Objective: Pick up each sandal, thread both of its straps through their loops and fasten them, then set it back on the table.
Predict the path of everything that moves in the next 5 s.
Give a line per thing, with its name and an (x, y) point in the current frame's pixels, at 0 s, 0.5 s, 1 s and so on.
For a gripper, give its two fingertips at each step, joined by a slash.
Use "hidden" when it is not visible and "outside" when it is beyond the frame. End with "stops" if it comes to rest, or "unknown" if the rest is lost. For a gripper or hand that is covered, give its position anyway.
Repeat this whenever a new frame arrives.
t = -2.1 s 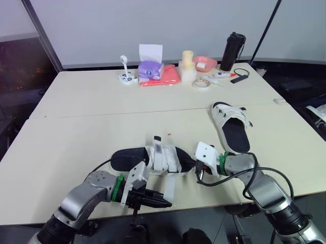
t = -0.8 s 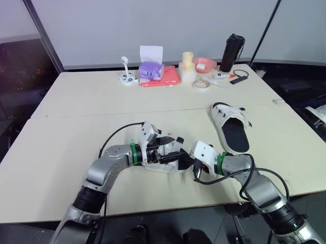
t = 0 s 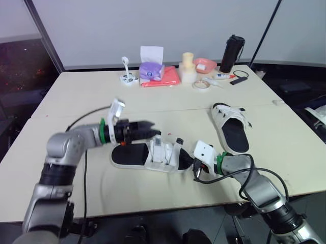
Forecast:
left gripper: (160, 133)/(155, 124) (182, 138)/(177, 126) (182, 146)/(183, 143) (180, 137)/(181, 134) (178, 129)/(178, 127) (174, 134)/(174, 131) (172, 137)/(172, 134) (173, 138)/(172, 135) (173, 139)/(172, 136) (168, 140)/(167, 135) (156, 141)/(155, 130)

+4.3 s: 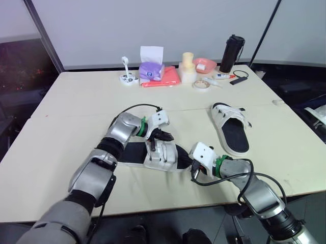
white sandal with black insole: (152, 155) (152, 155) (152, 155) (152, 154) (152, 154) (152, 153) (151, 143) (149, 132) (148, 122) (145, 125) (146, 128)
left gripper: (173, 139)/(172, 137) (161, 141)/(160, 132) (148, 142)/(148, 127) (149, 143)/(149, 128) (159, 143)/(160, 133) (169, 144)/(171, 137) (164, 132)/(165, 127) (155, 117)/(155, 112) (148, 106)/(147, 101) (145, 107)/(143, 103) (148, 112)/(143, 105)
right gripper: (182, 158)/(183, 161) (182, 158)/(183, 161) (182, 158)/(183, 161) (184, 154)/(184, 158) (187, 149)/(187, 152) (189, 143)/(189, 146) (188, 143)/(188, 145) (186, 144)/(186, 146) (184, 145)/(184, 147) stops

